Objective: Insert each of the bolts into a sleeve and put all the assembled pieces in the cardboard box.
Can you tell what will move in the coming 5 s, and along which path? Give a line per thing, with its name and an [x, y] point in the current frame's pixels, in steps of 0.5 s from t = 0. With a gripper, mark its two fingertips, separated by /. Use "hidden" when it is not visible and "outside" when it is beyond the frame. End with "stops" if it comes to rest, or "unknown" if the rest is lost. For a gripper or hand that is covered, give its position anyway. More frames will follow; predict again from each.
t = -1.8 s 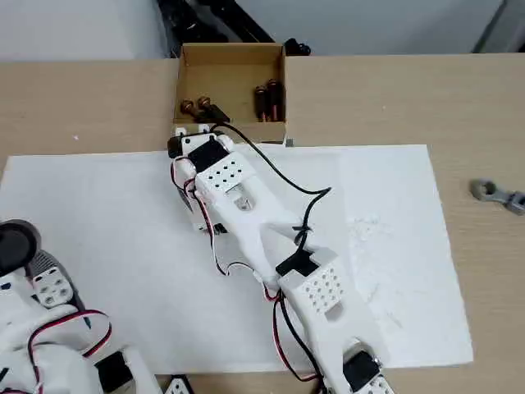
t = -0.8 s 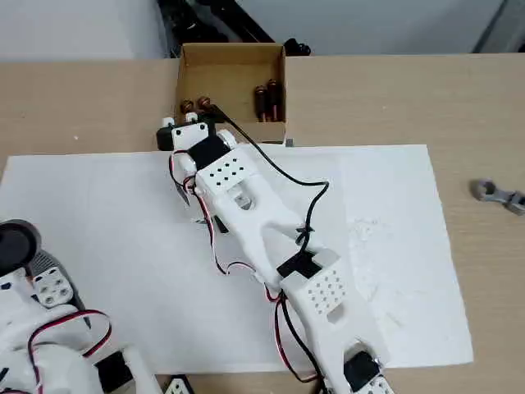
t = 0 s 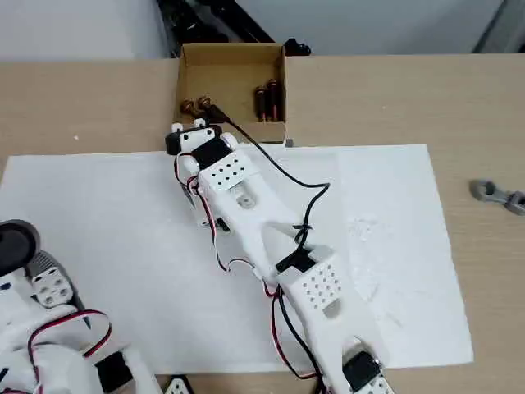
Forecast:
copper bolt: hidden hidden hidden hidden hidden [142, 156] [160, 128] [171, 109] [186, 113] [206, 123] [221, 134]
black sleeve: [222, 223] [220, 223] hidden hidden hidden [279, 190] [262, 174] [240, 170] [231, 178] stops
left gripper: [23, 253]/[34, 250] [23, 252]/[34, 250] [20, 238]/[31, 235] [60, 212]/[72, 209] [99, 186]/[113, 184] [135, 159]/[150, 157] [151, 131]/[172, 127] [160, 111]/[185, 108] [174, 115]/[201, 112] [193, 125]/[220, 123] [209, 135]/[235, 135]
right gripper: [215, 225]/[229, 218] [212, 226]/[226, 218] [208, 174]/[223, 167] [231, 182]/[247, 174] [253, 189]/[271, 182] [268, 192]/[286, 184] [250, 175]/[269, 165] [228, 171]/[248, 159] [218, 180]/[239, 166] stops

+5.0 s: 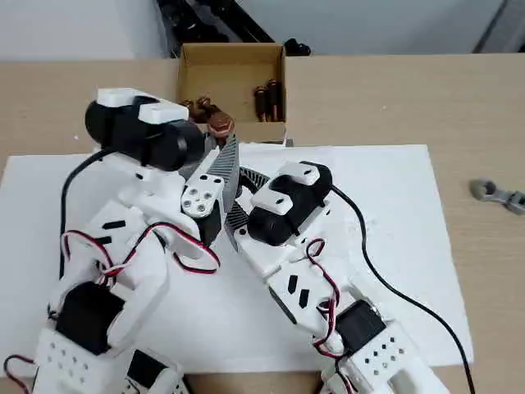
copper bolt: [221, 134] [224, 135] [228, 141] [233, 151] [238, 161] [231, 101] hidden hidden [242, 85] hidden [249, 87]
black sleeve: [232, 181] [233, 181] [234, 181] [236, 175] [239, 170] hidden hidden hidden hidden hidden [249, 86]
left gripper: [209, 135]/[235, 135] [212, 137]/[237, 136] [217, 143]/[240, 140] [202, 139]/[225, 141] [188, 136]/[210, 141] [147, 144]/[160, 146] [139, 147]/[149, 149] [142, 152]/[152, 153] [138, 174]/[147, 174] [137, 183]/[147, 184] [145, 218]/[156, 218]
right gripper: [220, 182]/[240, 167] [221, 182]/[242, 168] [221, 182]/[243, 169] [224, 176]/[245, 163] [226, 169]/[248, 157] [222, 109]/[240, 101] [217, 60]/[233, 54] [221, 78]/[236, 73] [233, 85]/[248, 80] [239, 86]/[259, 80] [274, 58]/[294, 51]

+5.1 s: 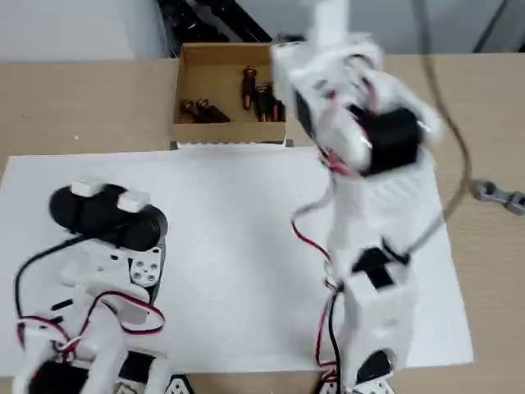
left gripper: [148, 227]/[158, 227] [141, 234]/[151, 234] [134, 242]/[144, 242] [127, 250]/[137, 250] stops
right gripper: [282, 51]/[302, 44] [303, 122]/[320, 116] [324, 193]/[337, 188] [345, 263]/[355, 260] stops

